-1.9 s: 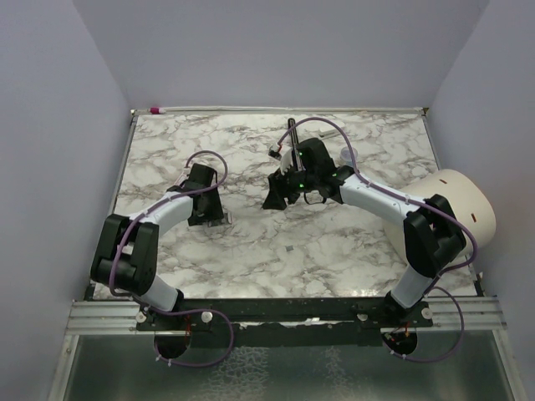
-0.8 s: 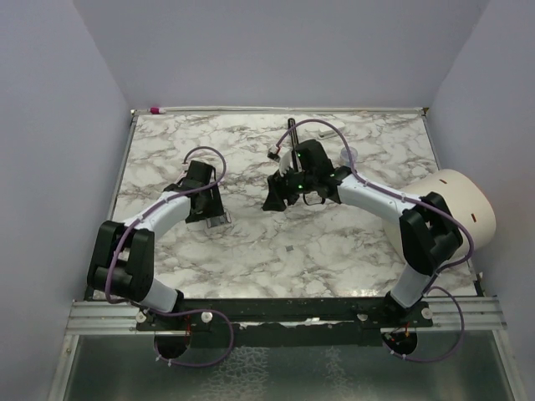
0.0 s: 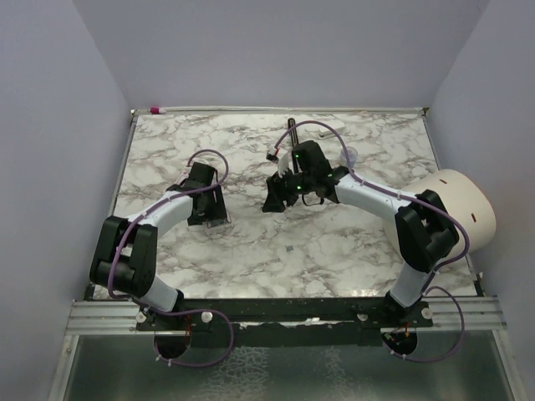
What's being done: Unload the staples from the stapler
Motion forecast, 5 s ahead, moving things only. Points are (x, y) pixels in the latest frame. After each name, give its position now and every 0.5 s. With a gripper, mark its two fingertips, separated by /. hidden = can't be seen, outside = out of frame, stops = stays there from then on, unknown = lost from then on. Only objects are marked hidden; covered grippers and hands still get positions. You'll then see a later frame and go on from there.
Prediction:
robot's left gripper: (203, 222)/(222, 218) (203, 223)/(224, 218) (203, 224)/(224, 219) (203, 224)/(225, 219) (204, 223)/(224, 219) (203, 223)/(224, 219) (203, 223)/(224, 219) (203, 224)/(224, 220) (204, 224)/(223, 220) (202, 222)/(224, 217) (205, 193)/(230, 190)
robot's right gripper: (263, 210)/(270, 202) (263, 210)/(270, 201) (263, 210)/(270, 202) (263, 210)/(270, 202) (263, 210)/(270, 202) (263, 210)/(270, 202) (263, 211)/(269, 203) (263, 211)/(269, 203) (262, 211)/(269, 203) (262, 211)/(269, 203) (267, 225)/(274, 218)

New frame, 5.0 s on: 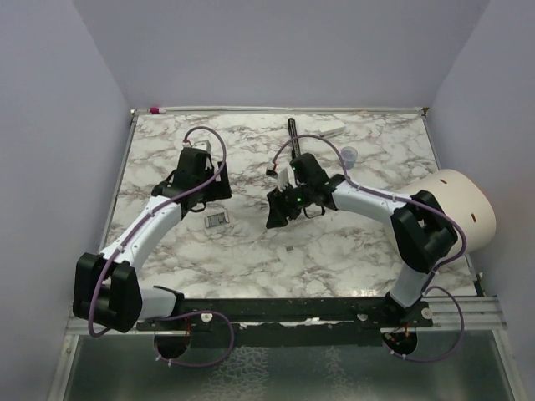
robot's left gripper: (204, 194)/(230, 191) (237, 197)/(259, 198) (257, 211)/(274, 214) (261, 208)/(276, 213) (234, 200)/(253, 201) (230, 200)/(248, 200) (223, 197)/(241, 197) stops
robot's right gripper: (267, 225)/(274, 217) (281, 231)/(291, 225) (299, 233)/(310, 229) (302, 227)/(312, 223) (284, 244)/(292, 234) (287, 247)/(285, 241) (290, 254)/(289, 250) stops

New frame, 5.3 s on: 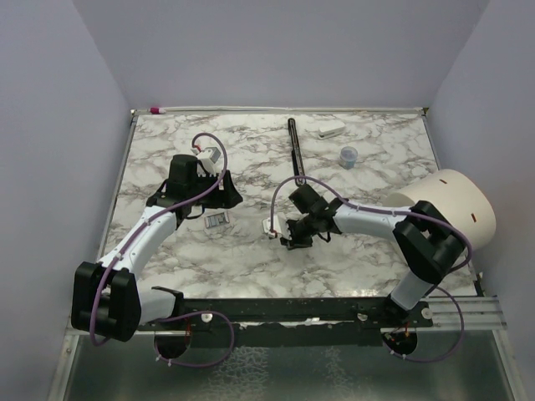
robot's left gripper: (224, 197)/(242, 198) (223, 197)/(241, 198) (223, 197)/(241, 198) (224, 199)/(241, 200) (220, 198)/(237, 198) (220, 198)/(237, 197) (220, 197)/(237, 197) (220, 197)/(237, 197) (219, 196)/(236, 196) (235, 192)/(247, 190) (247, 185)/(249, 188)
robot's right gripper: (288, 248)/(287, 246) (287, 248)/(287, 245) (286, 246)/(286, 245) (274, 237)/(274, 233) (287, 254)/(286, 241) (289, 250)/(288, 239) (288, 247)/(287, 241) (287, 246)/(287, 243) (278, 236)/(278, 233) (264, 211)/(265, 208) (262, 199)/(262, 197)

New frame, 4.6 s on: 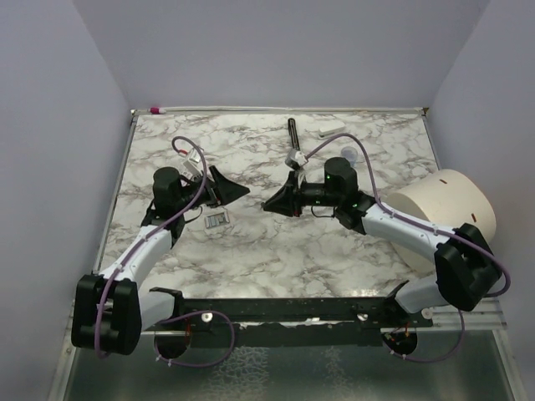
small silver staple strip: (262, 205) (262, 202) (261, 199) (261, 198) (261, 198) (261, 200) (261, 200) (261, 200) (261, 200) (262, 200) (247, 204)
robot's left gripper: (238, 190)/(248, 188) (249, 185)/(249, 189) (262, 193)/(261, 199) (262, 194)/(262, 198) (261, 195)/(262, 198) (261, 196)/(262, 198) (261, 194)/(261, 197) (261, 195)/(262, 196) (262, 195)/(262, 196) (260, 193)/(261, 194) (249, 193)/(251, 193)
robot's right gripper: (264, 207)/(265, 204) (261, 198)/(261, 196) (259, 201)/(259, 199) (260, 200)/(260, 198) (260, 200)/(260, 198) (261, 201)/(260, 199) (261, 201)/(261, 200) (261, 202)/(261, 200) (261, 202)/(261, 201) (261, 201)/(261, 197) (286, 199)/(292, 189)

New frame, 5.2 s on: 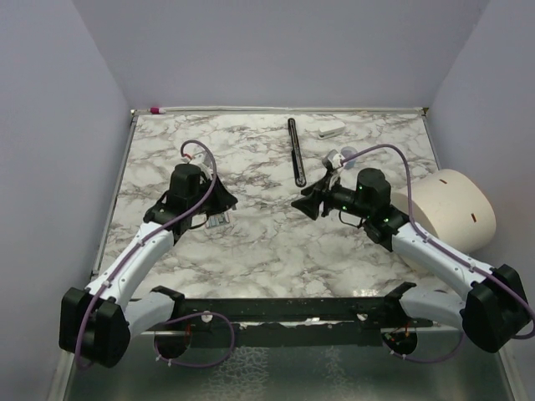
robot's left gripper: (233, 200)/(237, 200) (214, 213)/(218, 212) stops

